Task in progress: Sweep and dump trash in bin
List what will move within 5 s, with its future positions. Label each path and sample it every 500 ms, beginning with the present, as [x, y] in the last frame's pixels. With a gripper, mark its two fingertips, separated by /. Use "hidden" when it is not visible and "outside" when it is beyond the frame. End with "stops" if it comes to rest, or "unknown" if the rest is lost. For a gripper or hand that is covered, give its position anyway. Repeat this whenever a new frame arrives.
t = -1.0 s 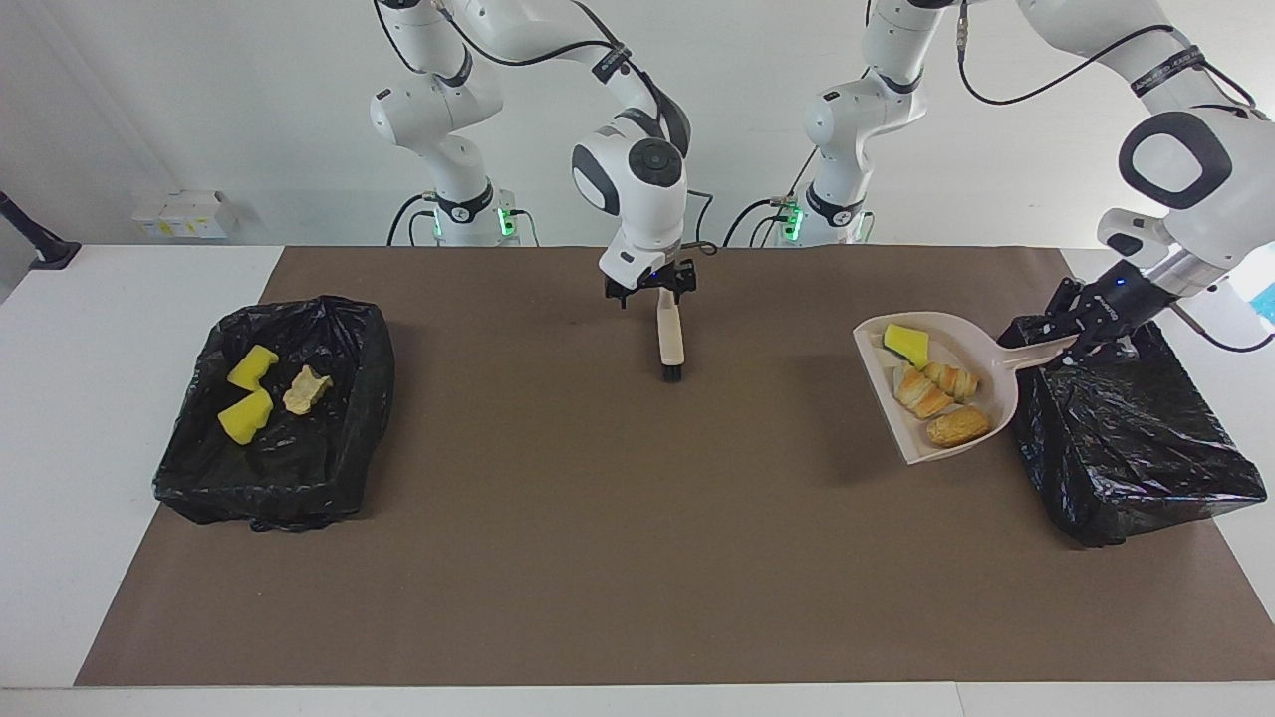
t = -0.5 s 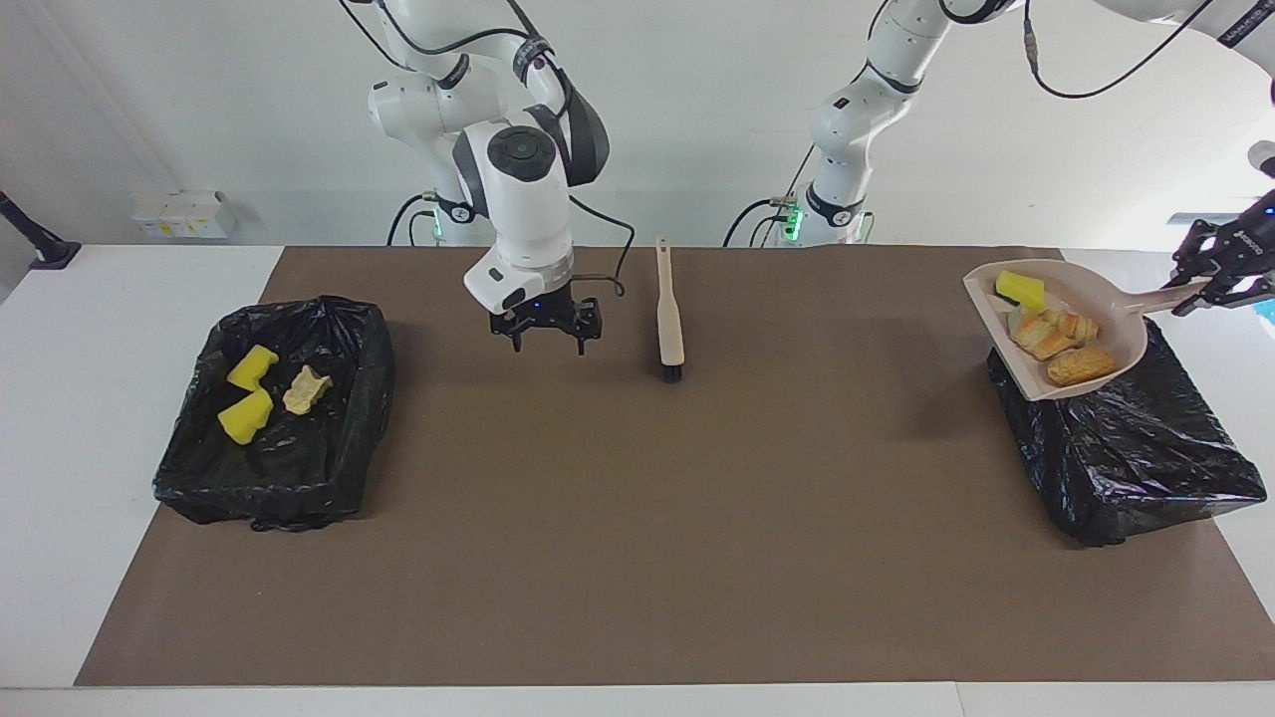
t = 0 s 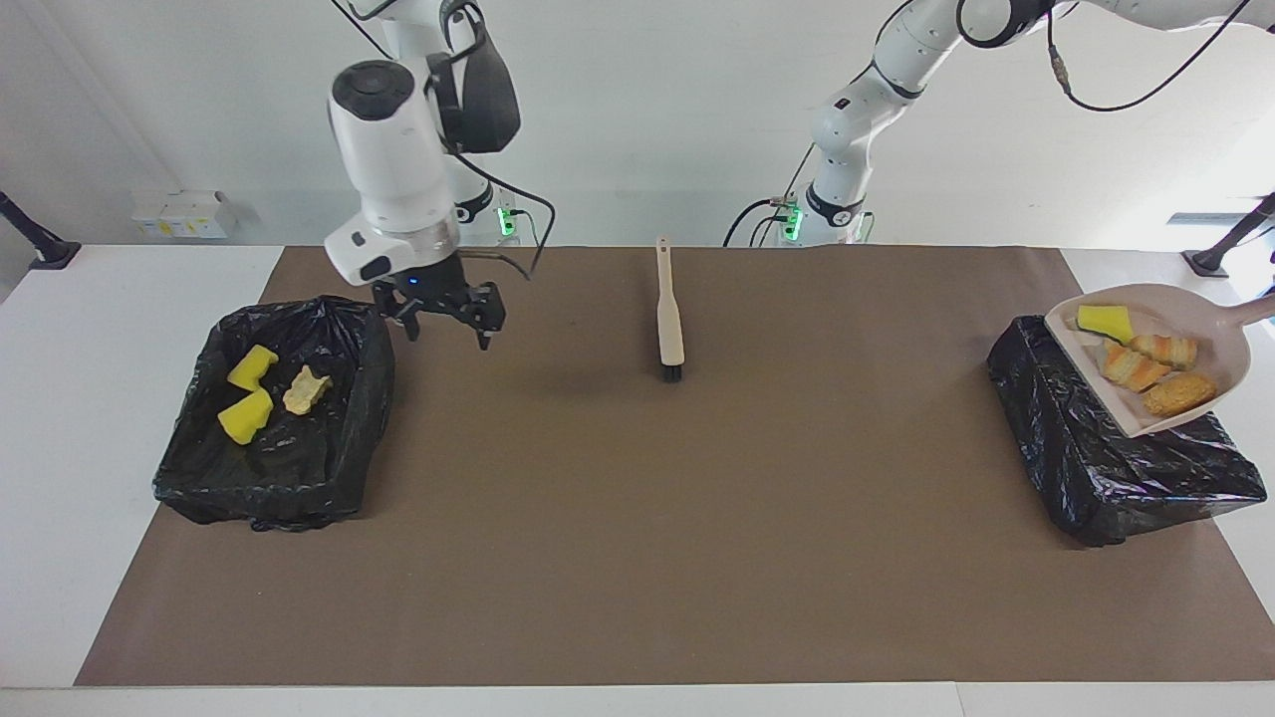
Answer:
beige dustpan: [1157, 354] [1182, 363] [1223, 378] [1233, 378] [1163, 405] [1058, 441] [962, 476] [840, 503] [737, 486] [700, 482] [678, 472]
yellow sponge piece: [1106, 321] [1120, 334] [1125, 364] [1124, 374] stops
pale bread chunk: [1132, 368] [1131, 384] [1098, 414] stops
small striped bread roll: [1167, 349] [1170, 363] [1141, 396] [1144, 408] stops
golden brown oblong bread: [1179, 394] [1179, 414] [1151, 463] [1150, 476] stops
robot's left gripper: [1265, 296]/outside outside outside outside outside [1151, 353]/[1172, 370] [1026, 390]/[1046, 405] [882, 404]/[904, 414] [750, 385]/[771, 390] [680, 388]/[700, 390] [667, 388]/[694, 387]
robot's right gripper: [425, 338]/[489, 346] [304, 287]/[373, 296] [278, 275]/[346, 285] [269, 241]/[339, 246] stops

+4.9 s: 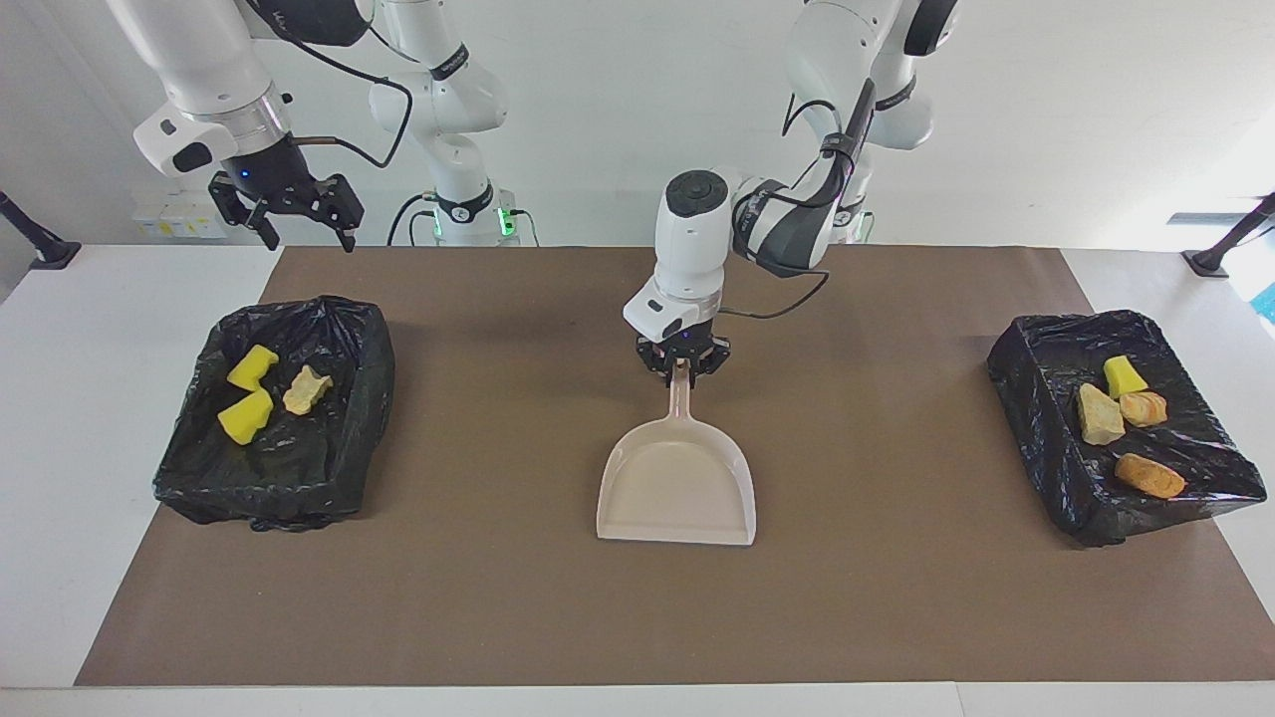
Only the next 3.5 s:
robot's left gripper: [668, 388]/[691, 387] [662, 385]/[717, 381] [728, 397]/[786, 390] [837, 407]/[900, 401] [943, 386]/[1009, 386] [949, 360]/[1017, 361] [954, 289]/[1024, 292] [959, 266]/[1026, 268]

